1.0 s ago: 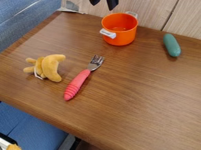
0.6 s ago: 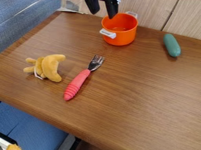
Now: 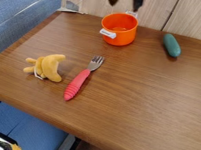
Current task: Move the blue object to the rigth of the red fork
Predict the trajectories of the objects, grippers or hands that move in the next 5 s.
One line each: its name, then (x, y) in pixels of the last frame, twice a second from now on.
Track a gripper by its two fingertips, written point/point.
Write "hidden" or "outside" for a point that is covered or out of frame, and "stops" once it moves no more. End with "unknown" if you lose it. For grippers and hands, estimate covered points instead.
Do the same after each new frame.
teal toy cucumber: (172, 45) (172, 45) (172, 45) (168, 43) (163, 42) (164, 41) (157, 41) (136, 44) (112, 57) (97, 76) (91, 83)
black robot gripper: (112, 5)/(135, 11) (151, 23)/(180, 29) (162, 41)/(190, 46) (158, 47)/(178, 52) (156, 49)/(169, 52) (157, 49)/(169, 52) (149, 49)/(162, 52) (127, 51)/(140, 55) (102, 63)/(114, 68) (86, 82)/(96, 88) (78, 86)/(91, 96)

